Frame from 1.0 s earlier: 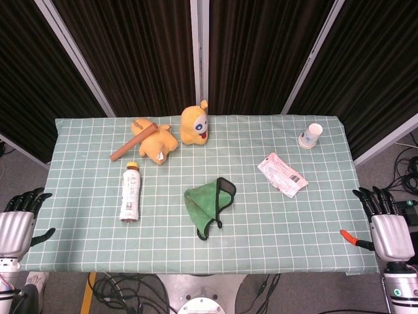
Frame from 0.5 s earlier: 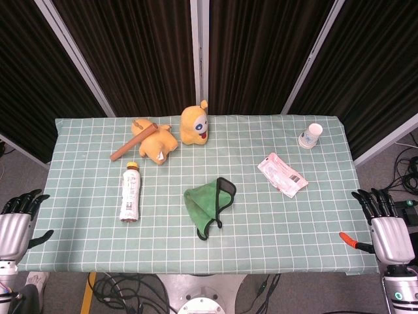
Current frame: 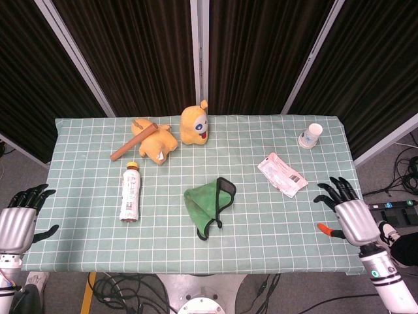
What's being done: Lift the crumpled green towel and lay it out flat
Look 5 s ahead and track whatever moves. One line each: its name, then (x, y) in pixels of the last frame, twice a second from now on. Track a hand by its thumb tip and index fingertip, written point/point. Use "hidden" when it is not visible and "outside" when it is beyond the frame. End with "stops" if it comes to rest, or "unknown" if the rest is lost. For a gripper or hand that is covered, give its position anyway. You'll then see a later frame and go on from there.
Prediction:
green towel: (208, 203) (208, 203) (208, 203) (208, 203) (206, 203) (206, 202) (204, 203) (205, 197) (216, 168) (204, 175) (192, 174)
left robot hand: (58, 226)/(56, 191) (57, 225)/(54, 190) (57, 226)/(52, 190) (57, 227)/(52, 192) (56, 227)/(52, 192) (56, 227)/(51, 192) (68, 219)/(64, 184) (106, 207)/(106, 175) (126, 205)/(128, 175) (138, 209)/(139, 181) (151, 207)/(151, 181)
right robot hand: (318, 225)/(314, 201) (255, 218)/(242, 200) (231, 215)/(214, 201) (219, 217)/(200, 203) (208, 213)/(195, 204) (201, 209)/(192, 202) (199, 196)/(194, 191) (199, 170)/(195, 167) (220, 150)/(216, 147) (197, 157)/(194, 153) (179, 152)/(176, 148)

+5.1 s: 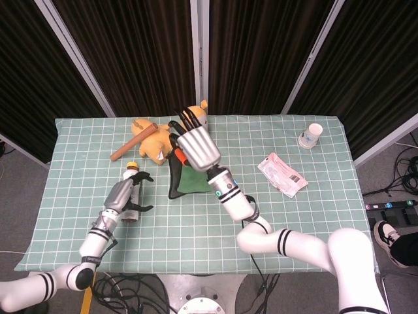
green towel: (190, 173) (185, 170) (186, 173) (188, 177) (194, 178) (192, 163) (190, 166) (189, 187) (189, 198) (191, 209) (192, 215)
left robot hand: (153, 207)/(153, 181) (162, 201)/(161, 181) (163, 195)/(160, 184) (162, 190)/(157, 188) (151, 183)/(145, 181) (148, 153)/(142, 150) (144, 164)/(138, 163) (144, 198)/(137, 199) (150, 220)/(144, 219) (149, 235)/(155, 214) (126, 224)/(131, 191)
right robot hand: (176, 150)/(173, 147) (173, 150)/(171, 146) (175, 155)/(173, 151) (178, 161)/(175, 157) (202, 160)/(201, 157) (222, 143)/(221, 139) (225, 157)/(224, 154) (225, 192)/(223, 188) (227, 213)/(224, 209) (228, 229)/(223, 213) (254, 222)/(246, 189)

